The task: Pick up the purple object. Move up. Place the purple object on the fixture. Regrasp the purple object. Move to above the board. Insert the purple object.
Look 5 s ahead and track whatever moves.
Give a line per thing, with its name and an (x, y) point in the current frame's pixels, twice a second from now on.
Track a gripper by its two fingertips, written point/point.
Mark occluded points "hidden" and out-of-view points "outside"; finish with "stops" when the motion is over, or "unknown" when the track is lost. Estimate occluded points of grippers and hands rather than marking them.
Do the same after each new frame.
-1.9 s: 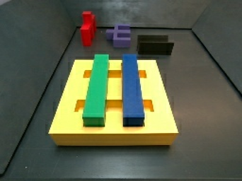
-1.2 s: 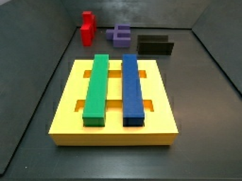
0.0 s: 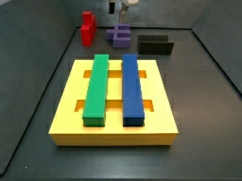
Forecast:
purple three-pronged block: (120, 36) (120, 36) (120, 36) (121, 36) (121, 36) (121, 36) (122, 35) (123, 35) (124, 33) (125, 23) (127, 21)
robot gripper: (123, 23)/(112, 14) (116, 32)/(113, 22) (111, 30)/(112, 21) (111, 38)/(111, 28) (110, 40)/(111, 31) (110, 41)/(111, 32) (111, 39)/(112, 33) (112, 38)/(112, 33) (114, 37)/(114, 32) (114, 27)/(114, 22) (115, 25)/(116, 20)

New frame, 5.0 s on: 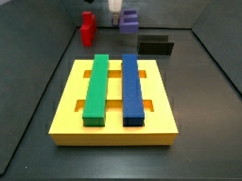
purple three-pronged block: (127, 21) (135, 6) (143, 2) (146, 0) (148, 1) (148, 3) (152, 4) (157, 8) (159, 13) (159, 24) (158, 32)
robot gripper: (115, 25)/(116, 20) (122, 7)/(124, 3) outside outside outside outside outside outside outside (155, 18)/(168, 16) (154, 28)/(166, 27)

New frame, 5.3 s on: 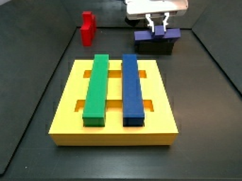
robot gripper: (153, 32)/(165, 31) (152, 31)/(170, 29) (151, 30)/(174, 27) (150, 29)/(176, 26) (150, 29)/(175, 26) (149, 25)/(174, 23) (150, 24)/(176, 24) (150, 27)/(176, 28) (149, 32)/(174, 31) (148, 35)/(174, 34) (147, 35)/(173, 35)

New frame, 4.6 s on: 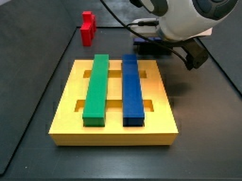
purple three-pronged block: (157, 39) (157, 39) (154, 39) (153, 39) (151, 38) (155, 8) hidden hidden hidden (112, 0) (112, 2)
robot gripper: (148, 35)/(174, 34) (147, 36)/(172, 35) (151, 35)/(162, 35) (150, 35)/(161, 35) (148, 35)/(160, 35) outside outside outside outside outside outside

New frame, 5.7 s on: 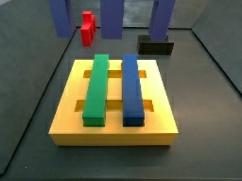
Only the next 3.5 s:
purple three-pronged block: (112, 4) (118, 20) (121, 40) (119, 62) (116, 69) (113, 78) (114, 87) (115, 90)
robot gripper: outside outside (107, 27)/(136, 28) (107, 53)/(132, 54) (104, 62)/(129, 62) (101, 71)/(125, 72) (103, 80)/(126, 80) (104, 82)/(127, 83)

